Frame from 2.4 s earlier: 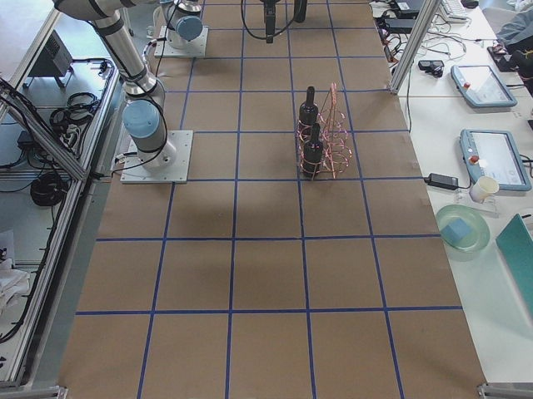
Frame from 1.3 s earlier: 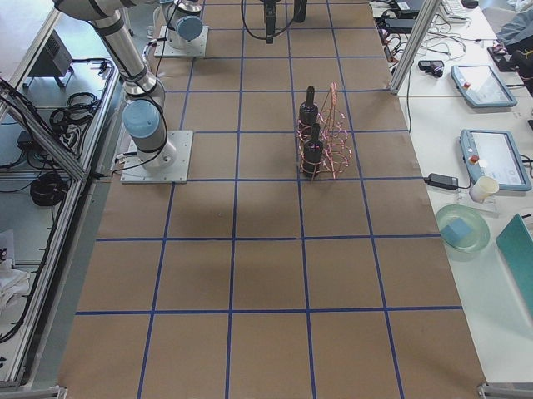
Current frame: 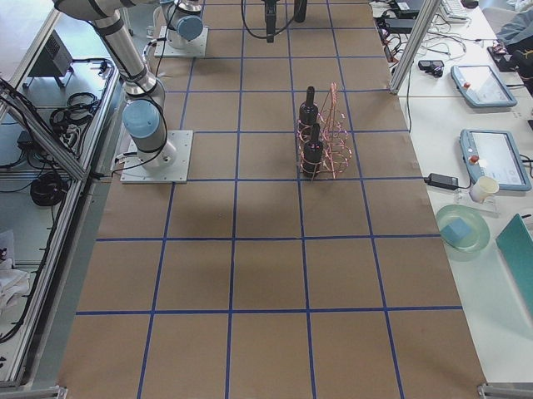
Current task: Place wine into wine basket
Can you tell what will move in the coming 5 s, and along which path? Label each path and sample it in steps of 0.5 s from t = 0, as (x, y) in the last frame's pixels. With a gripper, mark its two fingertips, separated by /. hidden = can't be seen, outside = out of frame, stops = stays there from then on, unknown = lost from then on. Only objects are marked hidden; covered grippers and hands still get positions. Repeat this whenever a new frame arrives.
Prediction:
dark wine bottle: (301, 3) (302, 4) (303, 4) (300, 16) (290, 33) (279, 46) (274, 49) (268, 51) (263, 53) stops
robot's left gripper: outside outside outside outside (290, 7)/(291, 11) (277, 25)/(278, 29) (267, 30)/(268, 34) (265, 31)/(265, 35) (264, 32)/(264, 36) (263, 29)/(264, 36) (268, 5)/(271, 16)

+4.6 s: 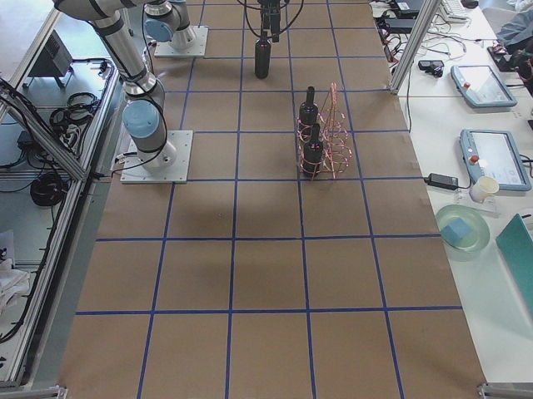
robot's left gripper: (262, 27)/(264, 35) outside/(274, 10) outside outside outside outside outside outside outside stops
robot's right gripper: (275, 25)/(276, 42) (277, 25)/(277, 42) (277, 24)/(277, 41) (273, 17)/(271, 33) (269, 10)/(265, 25) (267, 12)/(262, 26) (269, 16)/(264, 30) (266, 18)/(261, 31) (262, 22)/(258, 34) (262, 26)/(259, 35) (262, 29)/(261, 33)

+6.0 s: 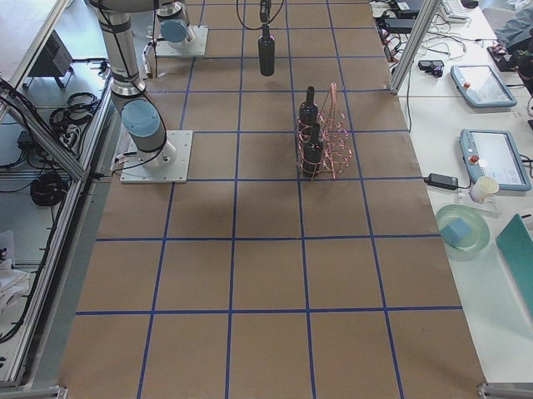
dark wine bottle: (266, 51) (273, 69) (280, 87) (292, 100) (308, 106) (314, 113) (315, 118) (316, 124) (315, 130) (315, 135) (314, 136)
robot's right gripper: (267, 24)/(266, 29) (267, 35)/(268, 40) (279, 56)/(281, 62) (293, 63)/(294, 70) (311, 73)/(312, 80) (317, 80)/(318, 87) (319, 86)/(320, 93) (321, 93)/(322, 100) (321, 102)/(322, 109) (321, 107)/(322, 114) (321, 109)/(322, 117)

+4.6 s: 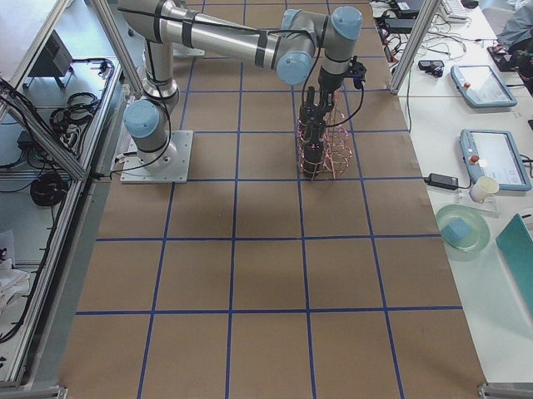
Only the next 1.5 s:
robot's right gripper: (321, 108)/(321, 115) (321, 107)/(322, 116) (303, 70)/(305, 89) (269, 52)/(269, 70)

